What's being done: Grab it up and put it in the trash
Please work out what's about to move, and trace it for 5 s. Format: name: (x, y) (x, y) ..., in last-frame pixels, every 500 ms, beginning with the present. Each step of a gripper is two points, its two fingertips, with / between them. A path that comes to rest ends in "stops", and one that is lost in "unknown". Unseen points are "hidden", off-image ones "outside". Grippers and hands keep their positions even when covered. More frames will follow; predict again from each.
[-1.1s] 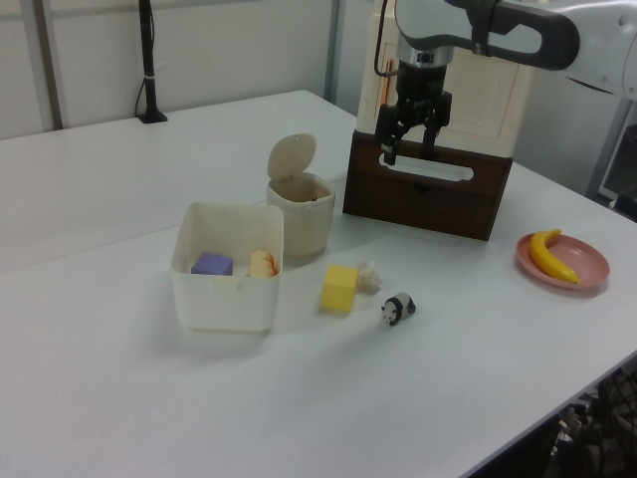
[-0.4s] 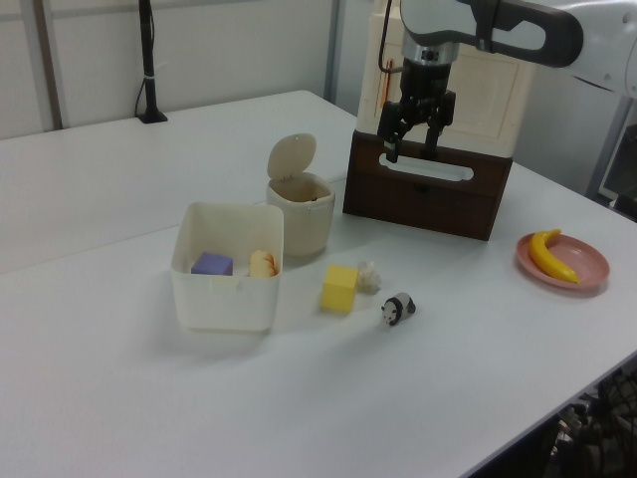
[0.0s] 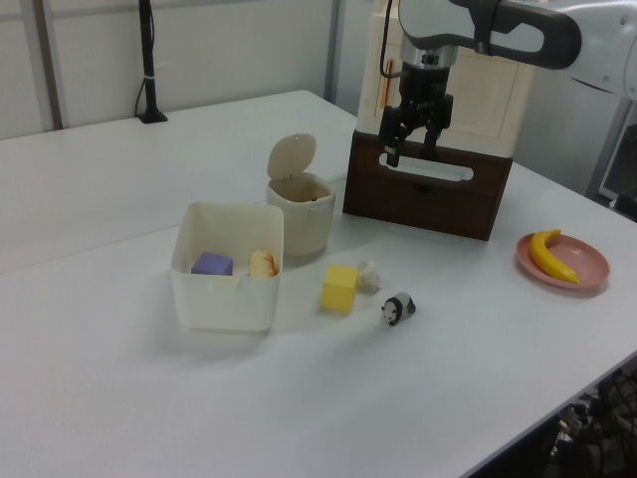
crumpled white paper ball: (368, 277) (368, 277) (368, 277) (368, 277) (368, 277) (367, 276) (358, 255) (337, 199) (311, 174) hidden hidden
gripper: (426, 153)/(393, 165) (423, 163)/(391, 175) (419, 177)/(388, 190) (396, 220)/(369, 235) (389, 252)/(371, 265) (382, 264)/(369, 274) (365, 253)/(364, 253) (342, 200)/(341, 201) (315, 171)/(313, 172) (321, 174)/(294, 179) (340, 163)/(303, 170)

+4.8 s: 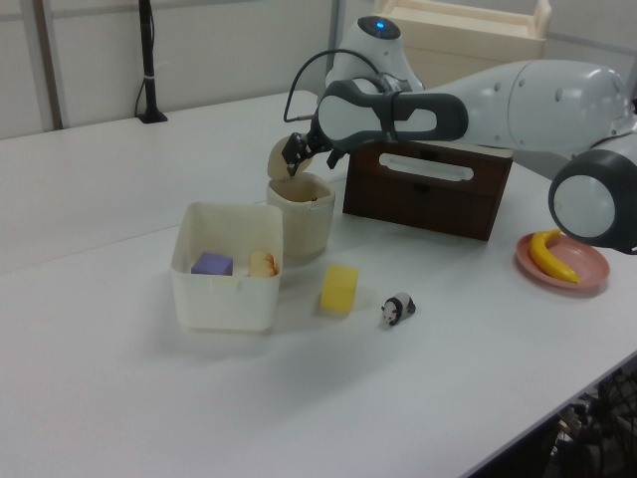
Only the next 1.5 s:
gripper: (329, 166)/(292, 172) (378, 162)/(341, 173) (418, 160)/(383, 173) unknown

